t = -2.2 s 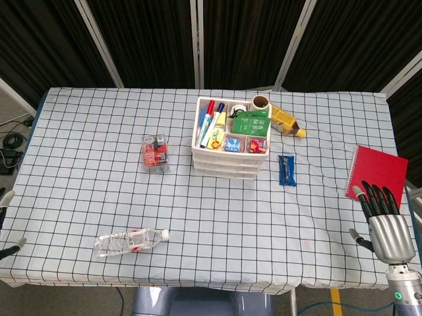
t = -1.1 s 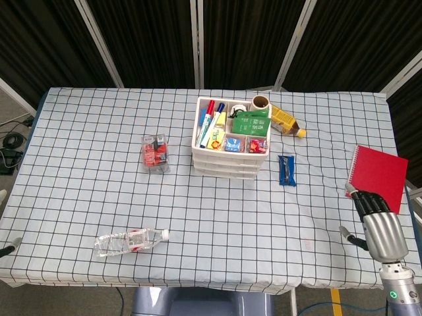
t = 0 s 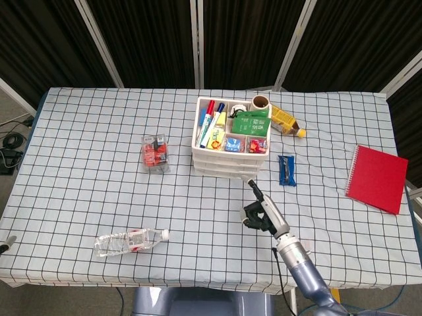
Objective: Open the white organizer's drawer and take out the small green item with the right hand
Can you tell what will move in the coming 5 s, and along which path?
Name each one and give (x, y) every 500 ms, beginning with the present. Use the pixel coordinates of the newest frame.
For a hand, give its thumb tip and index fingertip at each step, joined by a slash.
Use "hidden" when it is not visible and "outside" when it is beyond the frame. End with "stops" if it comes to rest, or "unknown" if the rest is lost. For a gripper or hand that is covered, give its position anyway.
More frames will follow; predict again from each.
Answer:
clear plastic drawer: (229, 147) (229, 147) (229, 147) (229, 147) (229, 147) (229, 147) (228, 148) (226, 148) (223, 152) (222, 156) (222, 158)
right robot hand: (242, 210)/(243, 177) (232, 207)/(235, 172) (225, 197)/(229, 170) (222, 193)/(225, 167) (218, 191)/(222, 165) (217, 188)/(221, 163) (215, 186)/(218, 162) (211, 184)/(214, 162) (208, 190)/(210, 167) (208, 198)/(206, 176) (207, 209)/(204, 185)

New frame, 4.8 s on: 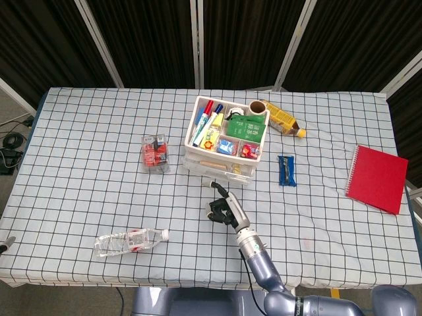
clear plastic drawer: (222, 158) (222, 158) (222, 158) (222, 158) (222, 158) (221, 161) (221, 169) stops
right robot hand: (208, 205)/(204, 184) (206, 215)/(204, 186) (217, 209)/(212, 173) (227, 191)/(222, 162) (225, 191)/(220, 165) (225, 189)/(219, 171) (222, 188)/(218, 184) (220, 190)/(214, 176) (224, 192)/(218, 174) (222, 196)/(215, 179) (224, 199)/(218, 184)

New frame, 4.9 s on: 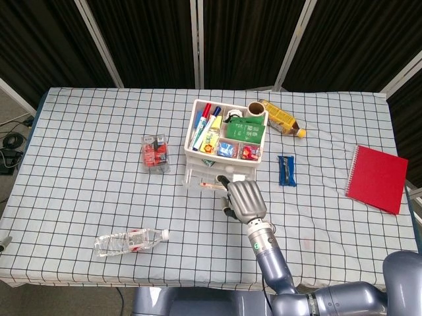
clear plastic drawer: (221, 171) (221, 172) (220, 179) (219, 183) stops
small green packet: (210, 161) (210, 162) (210, 167) (210, 169) stops
right robot hand: (224, 198)/(217, 182) (226, 202)/(220, 189) (227, 209)/(221, 197) (225, 212)/(218, 200) (224, 214)/(217, 202) (222, 213)/(213, 196) (219, 209)/(209, 183) (218, 197)/(211, 172) (219, 189)/(213, 167) (220, 190)/(213, 171) (217, 191)/(209, 171)

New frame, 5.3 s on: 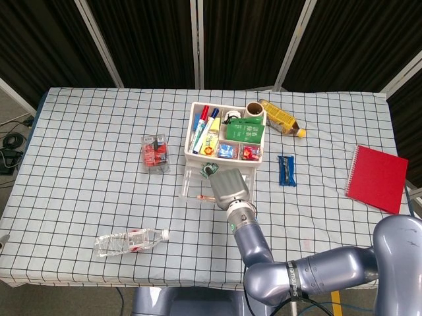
small green packet: (210, 171) (210, 170) (209, 170) (212, 183) (214, 191) stops
right robot hand: (216, 190)/(207, 169) (216, 189)/(206, 169) (215, 189)/(206, 169) (216, 193)/(209, 181) (216, 197)/(207, 182) (222, 199)/(215, 179) (224, 200)/(216, 178) (224, 201)/(215, 178) (218, 203)/(209, 182) stops

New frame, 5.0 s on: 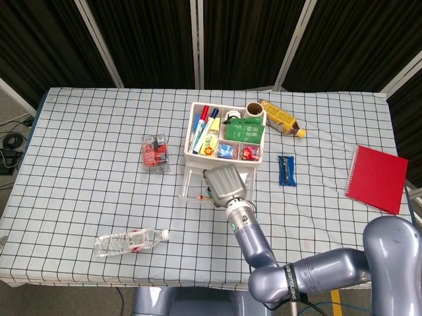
small green packet: (214, 192) (214, 192) (214, 192) (211, 191) (210, 190) (216, 189) (222, 188) (245, 177) (290, 169) (314, 182) (336, 194)
left robot hand: (7, 236)/(0, 193) (4, 237)/(0, 194) (2, 238)/(0, 194) (2, 238)/(0, 194) (3, 238)/(0, 194) (4, 239)/(0, 195) (5, 241)/(0, 197) (3, 243)/(0, 199) (7, 244)/(0, 200) (9, 246)/(0, 201) (13, 246)/(0, 202)
right robot hand: (216, 201)/(208, 183) (217, 198)/(210, 187) (216, 197)/(210, 188) (213, 196)/(207, 188) (213, 194)/(207, 188) (218, 193)/(213, 186) (225, 192)/(220, 185) (249, 180)/(243, 174) (295, 172)/(289, 165) (318, 184)/(312, 178) (342, 195)/(336, 190)

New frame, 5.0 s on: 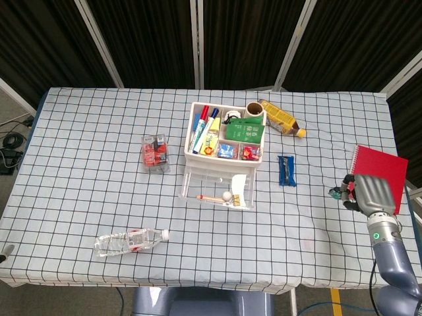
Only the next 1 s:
small green packet: (336, 194) (345, 206) (340, 214)
right robot hand: (342, 195)/(336, 190) (350, 207)/(344, 202) (345, 216)/(339, 211)

